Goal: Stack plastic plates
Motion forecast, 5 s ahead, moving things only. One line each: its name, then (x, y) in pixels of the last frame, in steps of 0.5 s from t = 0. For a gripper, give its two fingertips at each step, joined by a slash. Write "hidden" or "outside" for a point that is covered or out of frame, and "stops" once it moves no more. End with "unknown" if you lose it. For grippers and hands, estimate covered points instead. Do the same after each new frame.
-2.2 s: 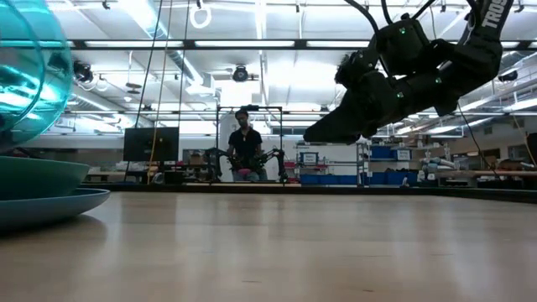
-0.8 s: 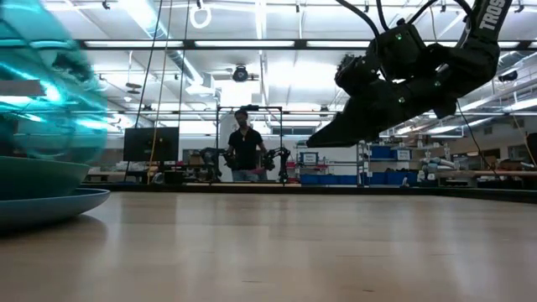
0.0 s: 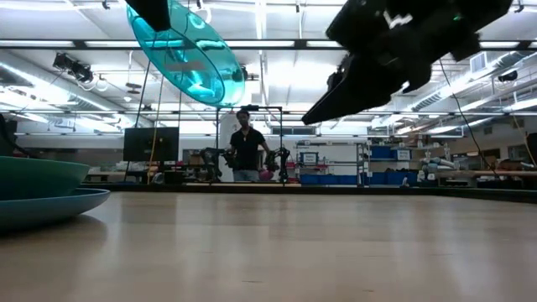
translucent teal plastic plate: (186, 53) (118, 37) (13, 73) (8, 124) (14, 88) (9, 142) (7, 151) hidden hidden hidden hidden
robot's left gripper: (165, 31)/(162, 32) outside outside outside outside outside outside outside (3, 74)/outside (88, 65)/(64, 52) (139, 40)/(132, 26)
robot's right gripper: (310, 121)/(305, 123) (338, 89)/(331, 96) (326, 88)/(324, 98) (324, 79)/(322, 93) (316, 85)/(317, 99) (313, 76)/(314, 91) (312, 74)/(313, 91) (306, 80)/(309, 96) (296, 69)/(298, 87) (304, 49)/(302, 69) outside/(348, 14)

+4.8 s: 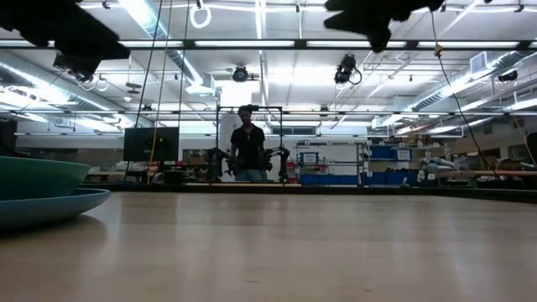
robot's left gripper: (128, 51)/(116, 37) (133, 19)/(126, 5) (124, 32)/(118, 21) (121, 47)/(116, 37) (122, 61)/(117, 51) (110, 37)/(100, 25) (107, 19)/(97, 5) (104, 0)/outside (116, 9)/outside stops
robot's right gripper: (326, 14)/(325, 30) outside (391, 5)/(392, 13) (422, 1)/(423, 7) (401, 55)/(402, 61) (400, 58)/(400, 63) (404, 54)/(405, 60) (403, 100)/(405, 106) (406, 89)/(409, 94) (405, 66)/(405, 72) (405, 64)/(405, 70)

